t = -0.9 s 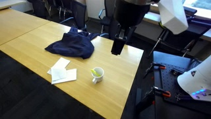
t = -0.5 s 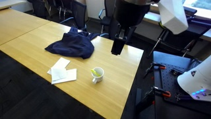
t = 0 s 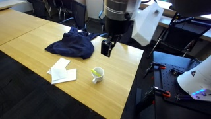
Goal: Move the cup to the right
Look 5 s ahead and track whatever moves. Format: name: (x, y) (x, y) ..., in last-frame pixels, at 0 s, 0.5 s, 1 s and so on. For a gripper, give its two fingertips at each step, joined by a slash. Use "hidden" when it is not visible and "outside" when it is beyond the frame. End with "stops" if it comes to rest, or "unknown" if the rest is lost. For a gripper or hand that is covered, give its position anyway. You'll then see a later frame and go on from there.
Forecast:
white mug: (98, 75) (98, 75) (98, 75) (97, 76) (97, 77) (98, 78) (99, 74) (104, 69) (112, 62) (117, 60) (118, 60)
yellow highlighter: (96, 73) (96, 73) (96, 73) (95, 73) (96, 76) (99, 79) (98, 74) (102, 68) (111, 61) (116, 58) (116, 59)
gripper: (116, 41)/(107, 55) (111, 57)/(99, 65) (108, 73)/(96, 75) (108, 76)/(97, 76) (107, 77)/(101, 77) (104, 77)/(102, 77) (102, 74)/(101, 74) (109, 68)/(108, 67) (119, 61)/(118, 61) (123, 60)/(121, 59) (130, 60)/(123, 57)

